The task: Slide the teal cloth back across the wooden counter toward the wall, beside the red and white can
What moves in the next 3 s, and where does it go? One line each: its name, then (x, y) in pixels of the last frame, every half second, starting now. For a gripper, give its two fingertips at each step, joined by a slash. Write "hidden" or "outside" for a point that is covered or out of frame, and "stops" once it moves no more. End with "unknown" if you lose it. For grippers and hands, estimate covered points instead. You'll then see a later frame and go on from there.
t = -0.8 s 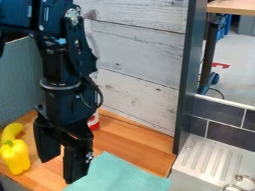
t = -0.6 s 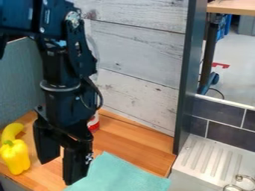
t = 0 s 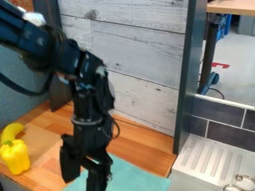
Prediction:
teal cloth: (114, 190) (114, 188) (115, 178) (117, 168) (119, 157) (118, 155) (118, 154)
black robot gripper: (72, 180)/(95, 190) (90, 188)/(114, 189) (97, 178)/(120, 180) (103, 167)/(126, 171) (110, 156)/(132, 162) (109, 154)/(131, 159) (100, 148)/(124, 152)

